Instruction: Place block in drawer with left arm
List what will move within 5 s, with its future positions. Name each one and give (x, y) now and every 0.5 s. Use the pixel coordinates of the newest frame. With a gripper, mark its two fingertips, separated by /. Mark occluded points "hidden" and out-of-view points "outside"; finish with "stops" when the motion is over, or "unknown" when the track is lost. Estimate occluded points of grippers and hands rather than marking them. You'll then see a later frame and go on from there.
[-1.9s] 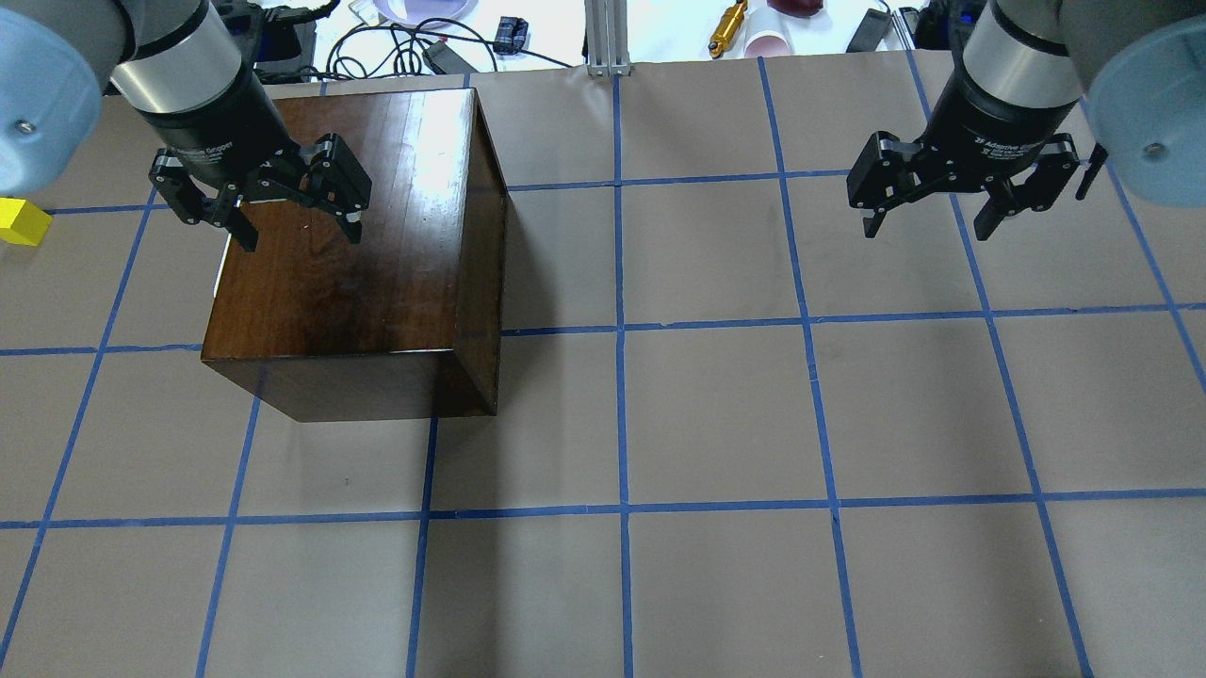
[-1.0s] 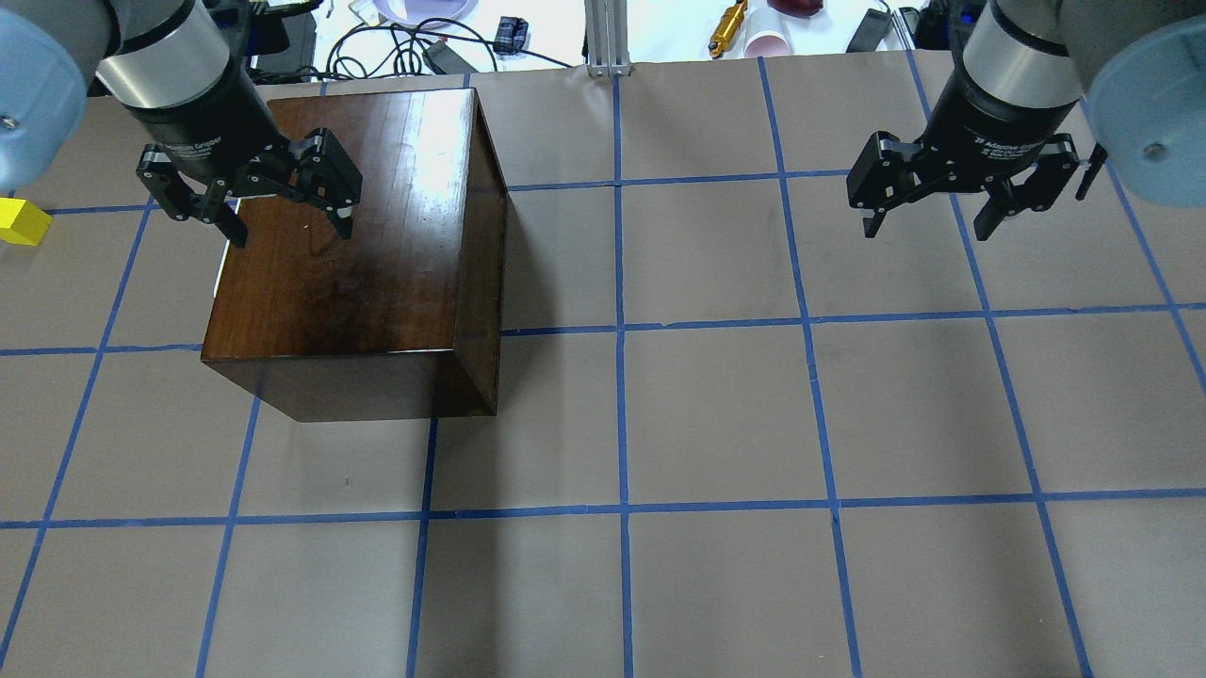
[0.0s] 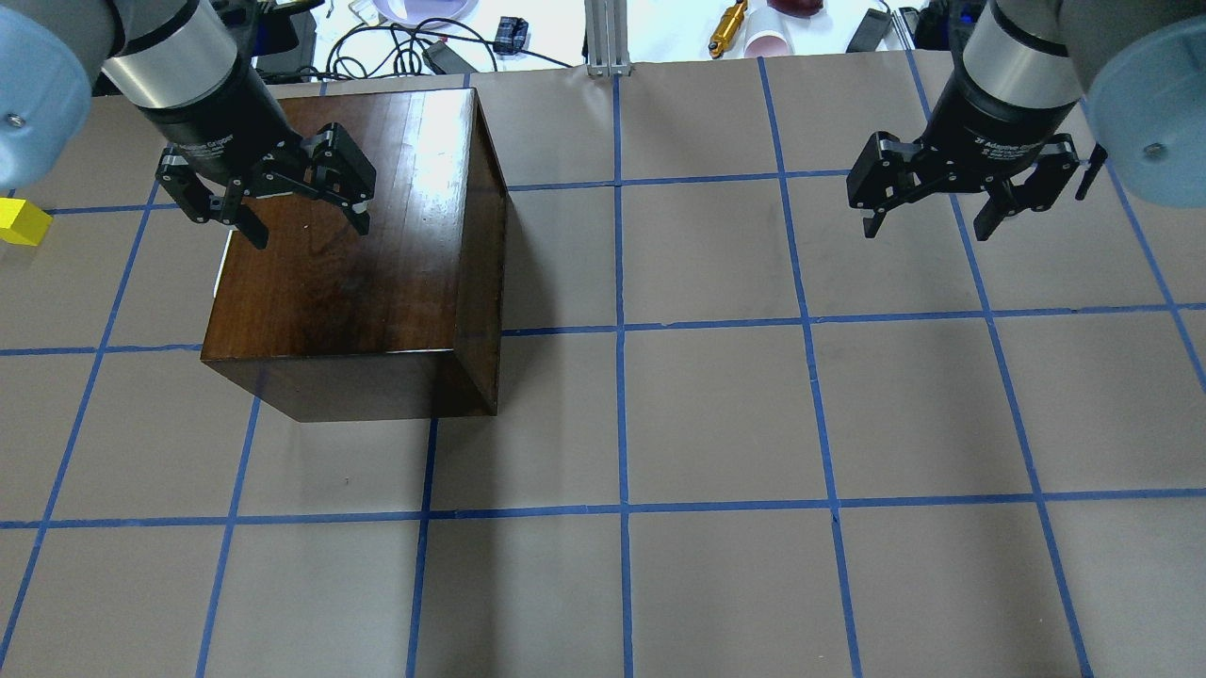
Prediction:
robot's left gripper: (270, 242)/(364, 230) (247, 237)/(343, 228) (243, 234)/(339, 226) (255, 234)/(349, 222) (256, 234)/(349, 222) (247, 227)/(341, 214) (184, 216)/(274, 194) (106, 196)/(189, 170) (66, 210)/(138, 192) (113, 228)/(172, 217) (149, 251)/(203, 238)

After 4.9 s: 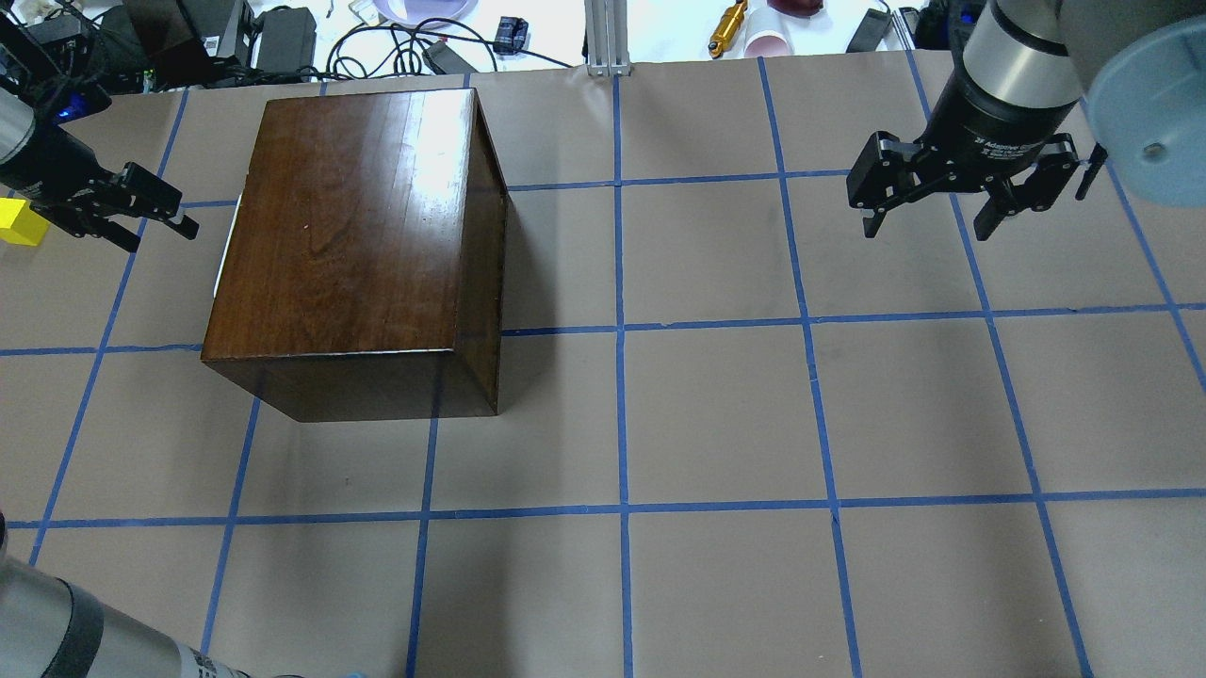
wooden drawer: (328, 247) (328, 247) (328, 247) (328, 247) (328, 247) (321, 247) (309, 248) (298, 249) (289, 249) (280, 250) (267, 250)
robot's left gripper: (140, 247)/(195, 235) (170, 253)/(220, 237) (189, 255)/(236, 238) (196, 262)/(243, 244) (198, 263)/(245, 245) (191, 259)/(239, 242) (175, 255)/(227, 242) (163, 254)/(217, 243) (151, 250)/(207, 240) (143, 246)/(200, 239) (130, 244)/(189, 241)

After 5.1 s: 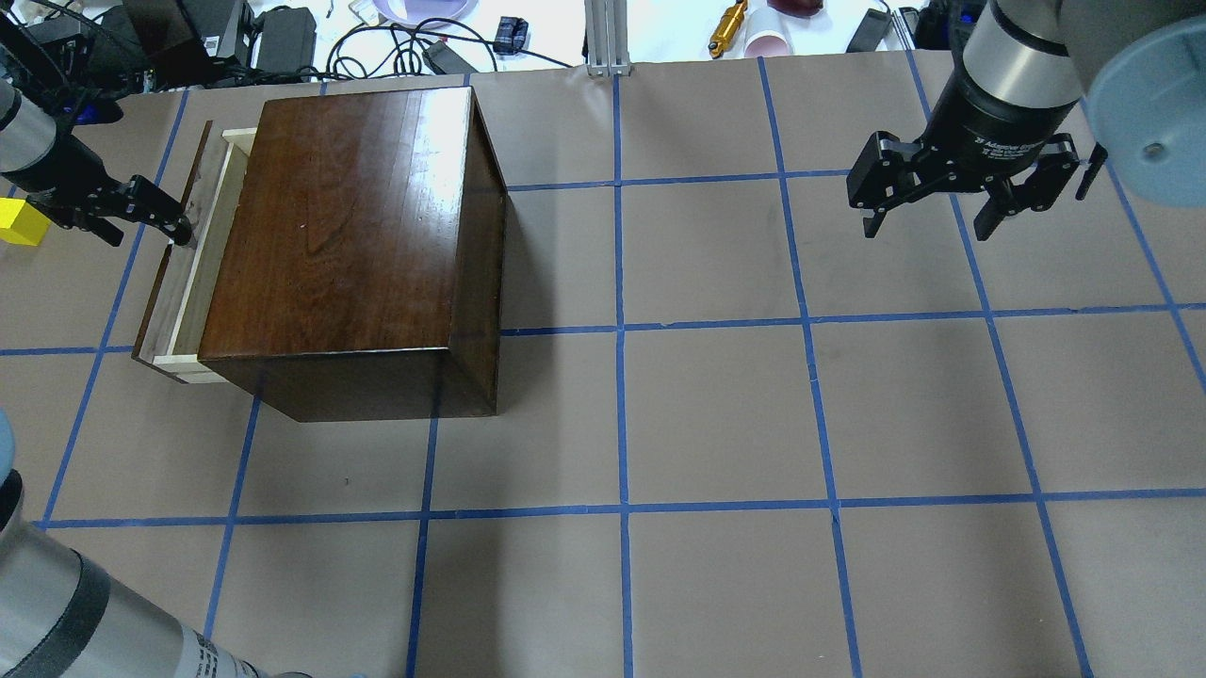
wooden drawer: (264, 250) (255, 250) (250, 250) (247, 250) (240, 252) (236, 253) (228, 255) (218, 255) stops
robot's left gripper: (124, 244)/(184, 242) (114, 242)/(175, 241) (108, 235)/(170, 234) (104, 233)/(167, 233) (95, 233)/(158, 236) (86, 229)/(149, 234) (80, 233)/(142, 239) (67, 225)/(130, 233) (60, 220)/(124, 228) (14, 203)/(82, 210) outside/(15, 200)

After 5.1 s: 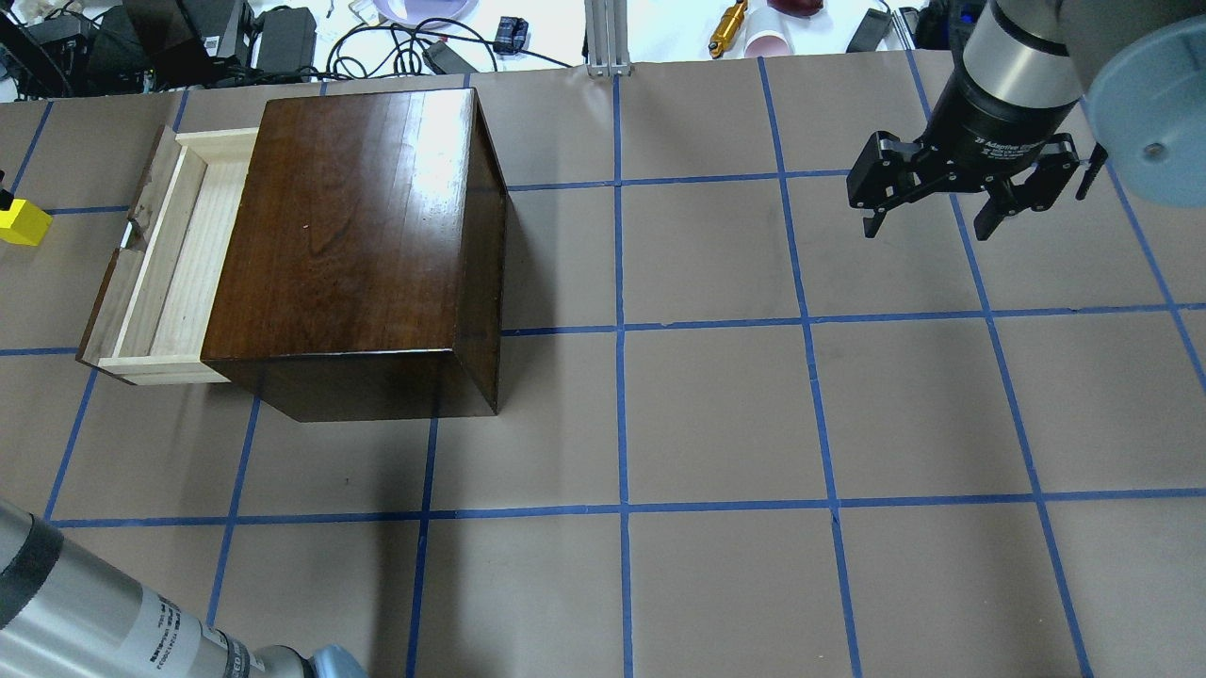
yellow block: (23, 222) (23, 222) (23, 222) (23, 222) (23, 222) (20, 221) (12, 215) (4, 209) hidden (25, 139) (86, 147)
robot's left gripper: outside/(6, 203) outside outside outside outside/(19, 228) outside/(29, 232) outside/(20, 229) outside outside outside (31, 133)/(74, 127)

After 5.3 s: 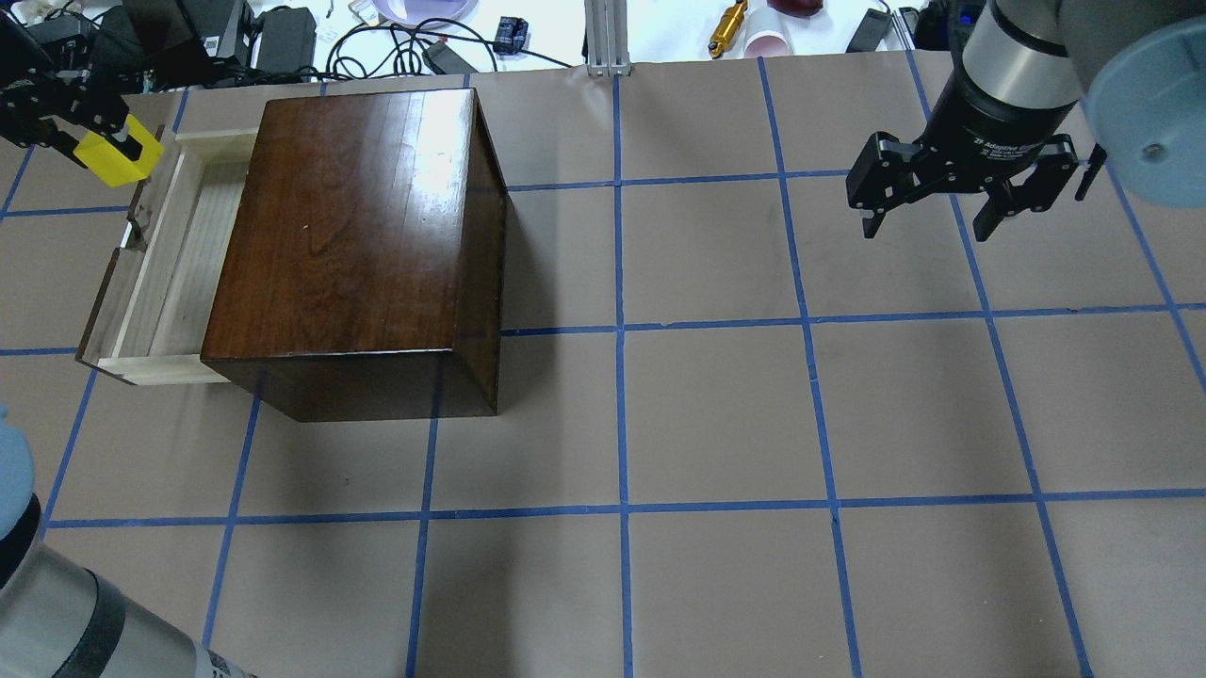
yellow block: (119, 151) (161, 190) (179, 211) (194, 230) (204, 241) stops
robot's left gripper: (93, 162)/(134, 155) (140, 203)/(180, 196) (168, 232)/(206, 225) (182, 248)/(219, 241) (158, 248)/(220, 237) (116, 213)/(189, 194) (146, 172)/(232, 153) (228, 196)/(321, 171) (260, 232)/(356, 209) (275, 243)/(370, 234) (273, 256)/(366, 253)

